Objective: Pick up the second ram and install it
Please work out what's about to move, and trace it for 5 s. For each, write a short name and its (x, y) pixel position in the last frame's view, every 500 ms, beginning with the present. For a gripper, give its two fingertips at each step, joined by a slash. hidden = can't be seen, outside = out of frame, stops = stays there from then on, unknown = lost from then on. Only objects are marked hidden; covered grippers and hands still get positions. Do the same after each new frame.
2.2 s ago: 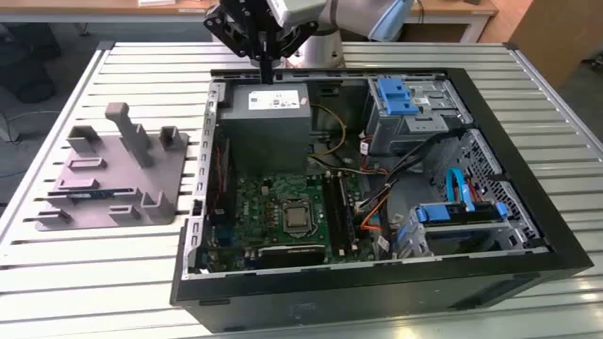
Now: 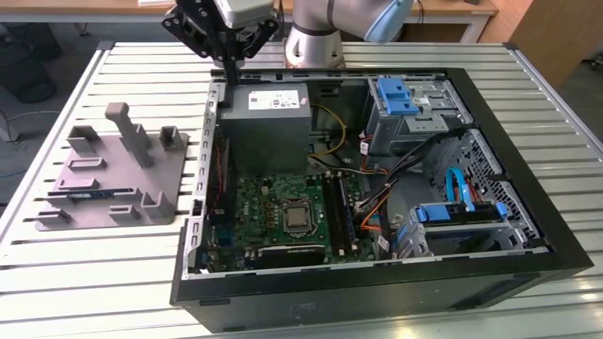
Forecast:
gripper: (235, 85)/(235, 85) (226, 85)/(226, 85) (215, 86)/(215, 86) (205, 87)/(205, 87) (197, 87)/(197, 87) (189, 88)/(189, 88) (182, 88)/(182, 88) (175, 89)/(175, 89) (168, 90)/(168, 90) (162, 90)/(162, 90) (154, 91)/(154, 91)

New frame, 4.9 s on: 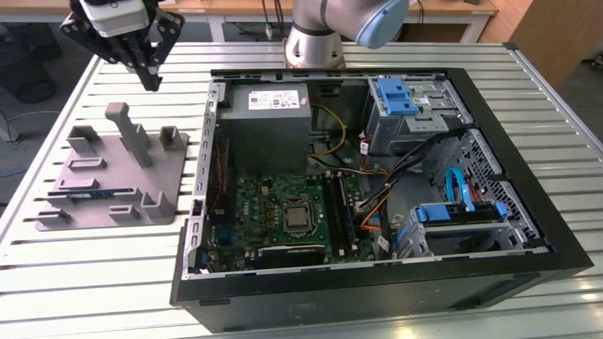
gripper: (156, 91)/(156, 91) (146, 92)/(146, 92) (137, 94)/(137, 94) (128, 97)/(128, 97) (120, 100)/(120, 100) (115, 101)/(115, 101) (110, 103)/(109, 103) (105, 104)/(105, 104) (100, 105)/(100, 105) (96, 106)/(96, 106) (92, 107)/(92, 107)

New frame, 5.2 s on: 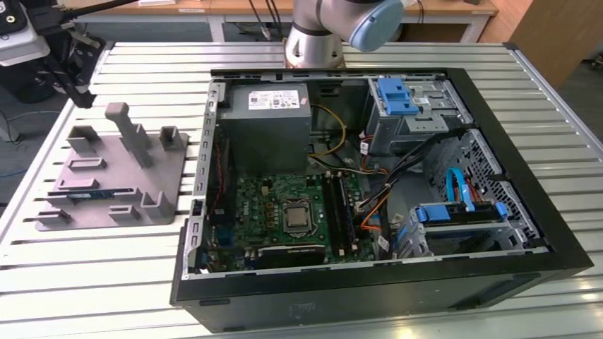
gripper: (91, 108)/(91, 108) (88, 110)/(88, 109) (86, 111)/(85, 111) (84, 112)/(83, 112) (82, 114)/(82, 114) (80, 117)/(80, 117) (79, 124)/(79, 124) (75, 128)/(75, 128) (70, 132)/(70, 132) stops

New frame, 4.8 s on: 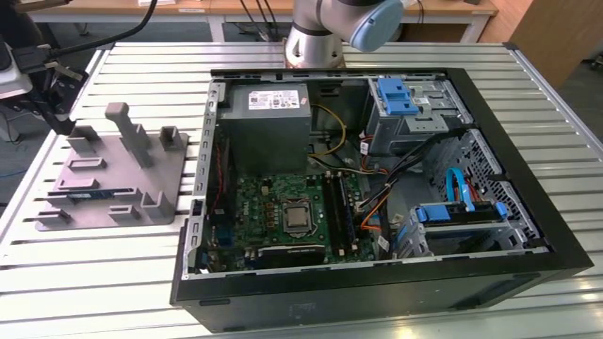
gripper: (71, 134)/(71, 134) (71, 134)/(71, 134) (72, 136)/(72, 136) (74, 139)/(74, 139) (75, 141)/(75, 141) (76, 142)/(76, 142) (77, 143)/(77, 143) (78, 145)/(78, 145) (79, 146)/(79, 146) stops

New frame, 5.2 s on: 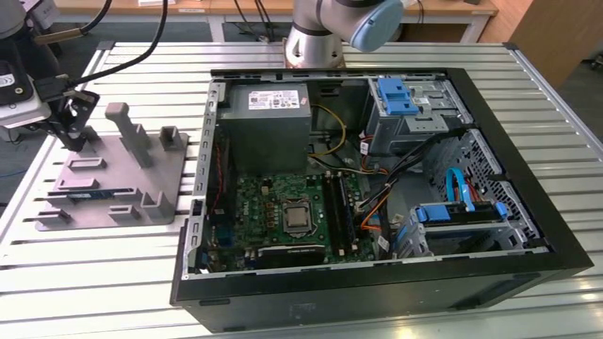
gripper: (82, 150)/(82, 150) (83, 151)/(83, 151) (84, 152)/(83, 152) (85, 154)/(84, 154) (85, 155)/(85, 155) (86, 156)/(86, 156) (87, 159)/(87, 159) (88, 163)/(88, 162) (88, 168)/(88, 168) (87, 170)/(87, 170) (84, 170)/(84, 170)

